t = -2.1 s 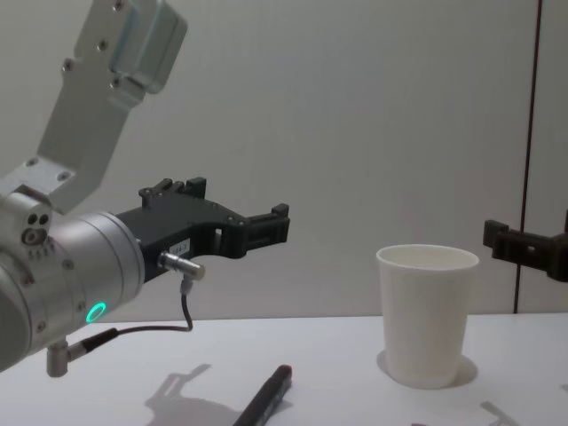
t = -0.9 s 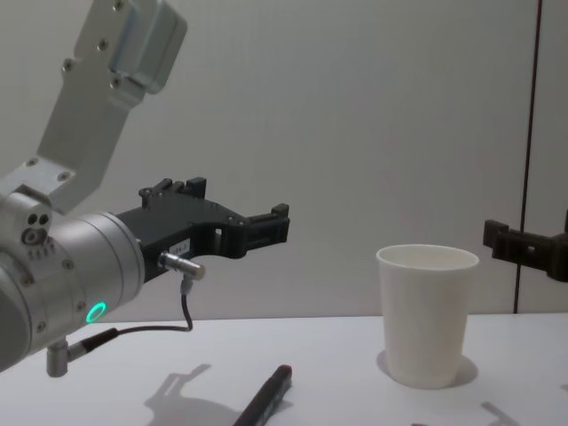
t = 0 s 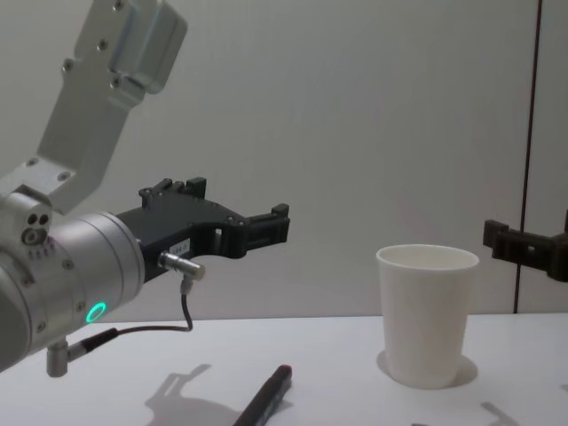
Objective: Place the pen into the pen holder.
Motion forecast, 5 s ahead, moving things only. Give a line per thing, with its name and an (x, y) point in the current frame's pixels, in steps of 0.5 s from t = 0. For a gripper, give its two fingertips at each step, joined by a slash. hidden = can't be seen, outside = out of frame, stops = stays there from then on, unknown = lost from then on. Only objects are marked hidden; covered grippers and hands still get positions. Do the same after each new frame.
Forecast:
right gripper: (489, 231)/(566, 218) (477, 247)/(554, 230) (480, 282)/(552, 256) (504, 326)/(558, 301) (527, 370)/(563, 346) (545, 407)/(566, 385) (540, 416)/(566, 399) (535, 424)/(566, 414) (530, 424)/(566, 421) (525, 424)/(566, 424) (524, 424)/(562, 424)

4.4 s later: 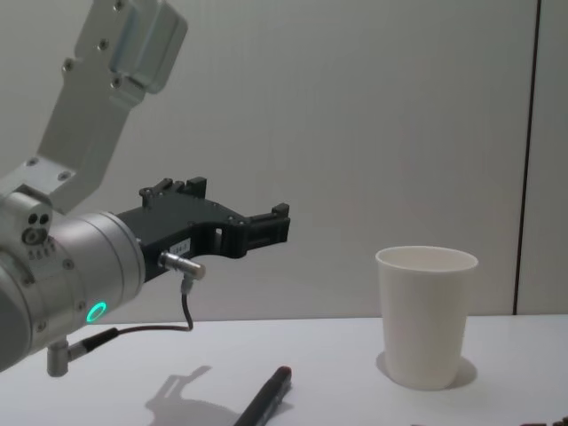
black pen with silver tip: hidden hidden hidden hidden hidden hidden hidden hidden (486, 424) (476, 424) (467, 380)
right gripper: (525, 424)/(566, 424) (525, 424)/(563, 424) (524, 424)/(558, 424) (521, 424)/(553, 424) (520, 424)/(550, 424) (518, 424)/(547, 424) (515, 424)/(544, 424) (506, 424)/(530, 424) (489, 424)/(506, 424) (469, 424)/(486, 419) (449, 376)/(464, 364)

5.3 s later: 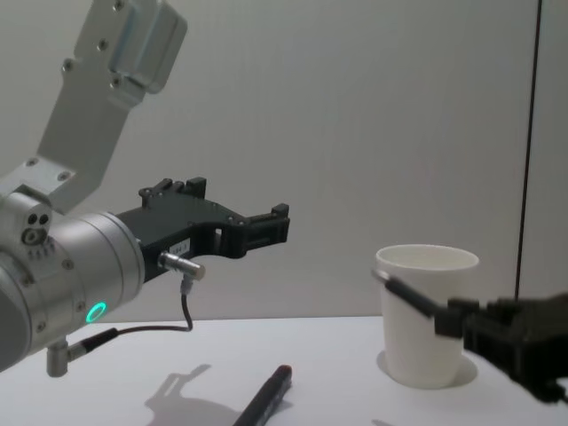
black pen with silver tip: (464, 333) (484, 236) (493, 160) (465, 162) (438, 164) (413, 174) (392, 203) (401, 272) (410, 292) stops
right gripper: (440, 322)/(454, 308) (459, 223)/(476, 210) (470, 147)/(490, 135) (445, 150)/(464, 138) (419, 153)/(437, 141) (395, 164)/(412, 152) (374, 182)/(392, 170) (359, 191)/(389, 173) (350, 198)/(400, 169) (354, 199)/(417, 165) (371, 197)/(436, 165)

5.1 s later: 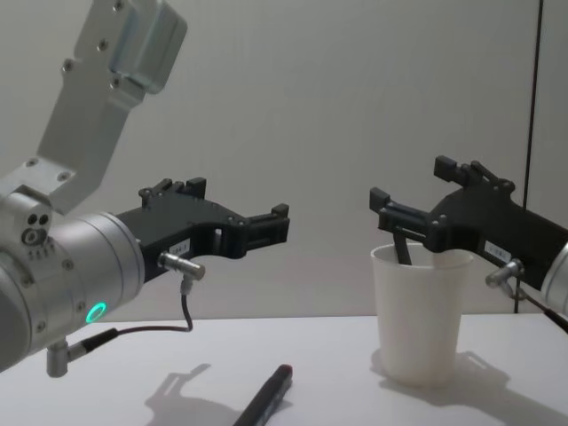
left gripper: (199, 185)/(282, 211) (199, 185)/(282, 211) (199, 185)/(282, 211) (199, 185)/(282, 211) (199, 185)/(282, 211) (200, 189)/(283, 215) (191, 209)/(276, 234) (193, 247)/(283, 273) (207, 300)/(300, 327) (210, 336)/(305, 359) (212, 357)/(307, 380)
right gripper: (375, 197)/(440, 165) (412, 202)/(482, 178) (439, 212)/(512, 192) (466, 222)/(542, 206) (489, 231)/(566, 218) stops

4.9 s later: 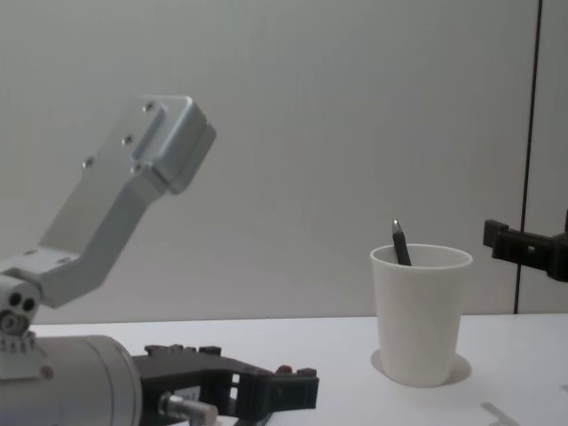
black marker with red end: (258, 411) (258, 411) (258, 411) (258, 411) (258, 411) (258, 411) (258, 411) (258, 411) (258, 411) (271, 411) (267, 398)
left gripper: (213, 354)/(308, 377) (210, 370)/(306, 392) (207, 385)/(303, 407) (204, 401)/(301, 422) (197, 414)/(292, 424) (194, 416)/(290, 424) (199, 417)/(288, 424) (208, 419)/(279, 424) (222, 421)/(268, 424) (237, 424)/(259, 424) (235, 411)/(259, 419)

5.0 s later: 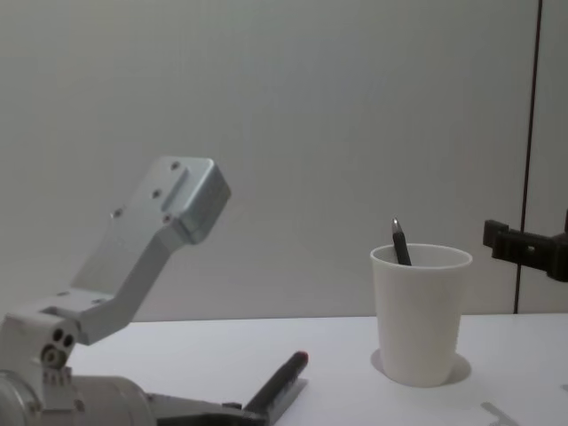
black marker with red end: (267, 398) (265, 327) (262, 257) (315, 211) (377, 196) (399, 195) (411, 197) (420, 198) stops
left gripper: (235, 411)/(259, 419) (232, 344)/(256, 351) (228, 277)/(252, 283) (278, 232)/(302, 239) (333, 222)/(359, 229) (353, 222)/(379, 230) (364, 224)/(390, 232) (374, 225)/(399, 233) stops
right gripper: (489, 231)/(566, 218) (489, 231)/(566, 218) (489, 231)/(566, 218) (489, 231)/(566, 218) (489, 231)/(566, 218) (494, 223)/(566, 217) (501, 212)/(566, 215) (511, 201)/(566, 213) (510, 175)/(562, 204) (505, 151)/(552, 195) (480, 133)/(528, 192)

